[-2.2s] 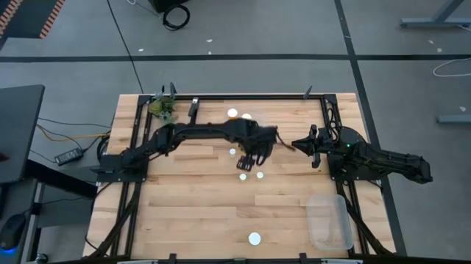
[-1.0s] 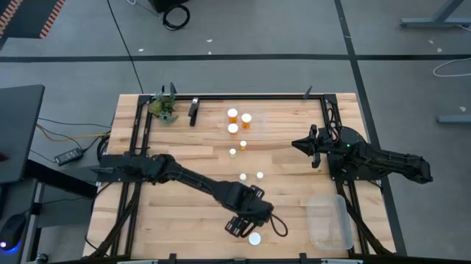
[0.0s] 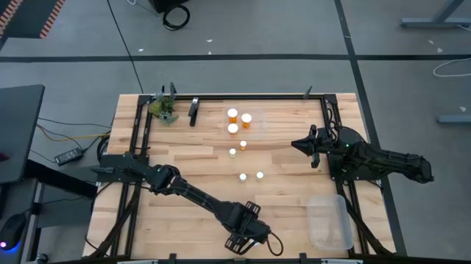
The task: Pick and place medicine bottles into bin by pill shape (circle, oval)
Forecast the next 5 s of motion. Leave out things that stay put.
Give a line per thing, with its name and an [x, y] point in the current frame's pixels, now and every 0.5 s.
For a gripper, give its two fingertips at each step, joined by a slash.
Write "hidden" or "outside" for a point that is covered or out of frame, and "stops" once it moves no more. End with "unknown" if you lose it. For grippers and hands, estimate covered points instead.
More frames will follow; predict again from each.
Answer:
large amber pill bottle with white cap: hidden hidden hidden hidden hidden hidden [270, 162] hidden [260, 120] hidden hidden
robot's left gripper: [251, 224]/[244, 237] [256, 223]/[247, 242] [261, 228]/[251, 246] [262, 230]/[253, 245] [260, 230]/[254, 240] [265, 206]/[261, 217] [271, 170]/[268, 181] [266, 138]/[265, 149] [259, 118]/[259, 128] stops

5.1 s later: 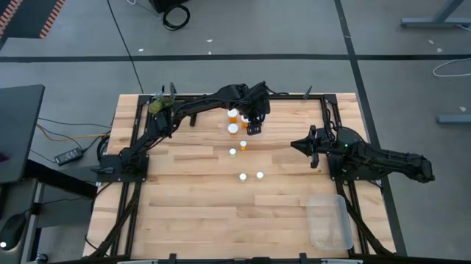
robot's left gripper: [260, 115]/[261, 125] [257, 118]/[258, 127] [258, 123]/[259, 132] [258, 124]/[258, 134] [256, 123]/[257, 135] [256, 122]/[255, 135] [251, 142]/[248, 155] [243, 158]/[239, 168] [241, 172]/[237, 180] [242, 171]/[240, 178] [234, 172]/[233, 179]
robot's right gripper: [291, 144]/[291, 143] [291, 144]/[291, 143] [290, 145]/[290, 143] [290, 145]/[290, 143] [290, 145]/[290, 143] [290, 145]/[290, 143] [290, 145]/[290, 143] [290, 145]/[290, 143] [293, 138]/[293, 137] [292, 132]/[292, 131] [273, 142]/[273, 140]

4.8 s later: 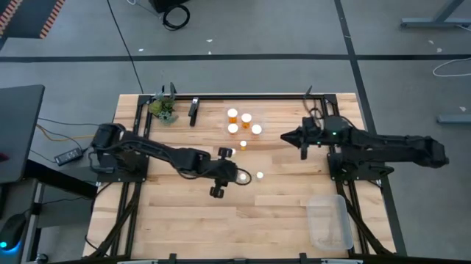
robot's right gripper: [280, 138]/[280, 136] [265, 147]/[265, 146] [255, 158]/[255, 156] [255, 172]/[256, 164] [256, 177]/[256, 168] [257, 178]/[257, 169] [259, 180]/[258, 170] [259, 179]/[259, 172] [262, 180]/[262, 173] [274, 193]/[275, 186] [291, 209]/[293, 202]

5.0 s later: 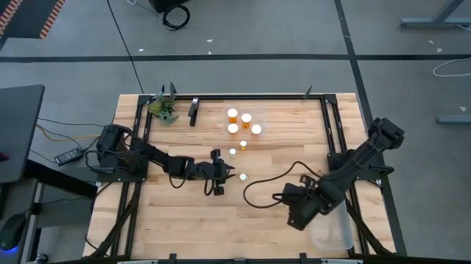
robot's left gripper: [235, 169]/[235, 175] [235, 163]/[236, 168] [235, 163]/[236, 168] [235, 163]/[236, 168] [235, 163]/[236, 167] [235, 163]/[236, 167] [235, 163]/[236, 167] [235, 163]/[235, 167] [232, 164]/[233, 169] [232, 170]/[232, 175] [224, 170]/[225, 173]
robot's right gripper: [291, 209]/[293, 202] [312, 214]/[316, 208] [322, 208]/[326, 203] [324, 210]/[328, 205] [333, 213]/[338, 208] [334, 214]/[341, 208] [332, 210]/[341, 203] [315, 204]/[322, 195] [291, 191]/[296, 182] [267, 187]/[270, 177] [251, 187]/[252, 176]

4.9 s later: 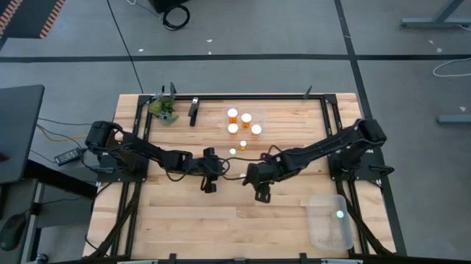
robot's left gripper: [226, 170]/[226, 174] [221, 167]/[221, 171] [219, 162]/[220, 165] stops
robot's right gripper: [254, 187]/[256, 177] [243, 182]/[243, 171] [240, 181]/[239, 170] [242, 181]/[241, 170] [242, 179]/[242, 172] [250, 189]/[249, 183] [267, 204]/[268, 196] [285, 213]/[287, 206] [307, 213]/[311, 207] [318, 210]/[323, 204] [316, 205]/[321, 200]

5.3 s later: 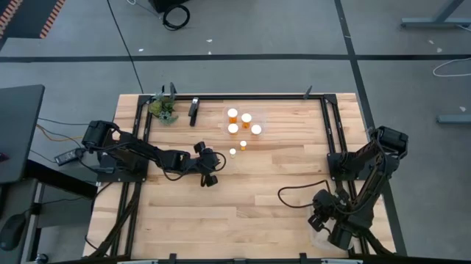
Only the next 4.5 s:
small amber pill bottle with white cap: [233, 153] [233, 153] [233, 153] [233, 153] [233, 153] [233, 153] [232, 153] [233, 156] [240, 168] [249, 180]
robot's left gripper: [220, 160]/[221, 162] [220, 160]/[221, 162] [220, 160]/[221, 162] [220, 161]/[221, 162] [223, 156]/[225, 162] [228, 152]/[231, 163] [232, 151]/[236, 160] [235, 154]/[237, 159] [242, 169]/[242, 174] [251, 181]/[251, 187]
robot's right gripper: [315, 207]/[320, 201] [314, 207]/[320, 201] [309, 198]/[315, 192] [288, 187]/[292, 180] [266, 170]/[268, 162] [261, 166]/[263, 158] [260, 166]/[262, 158] [261, 168]/[263, 160] [258, 171]/[260, 163] [256, 185]/[257, 176]

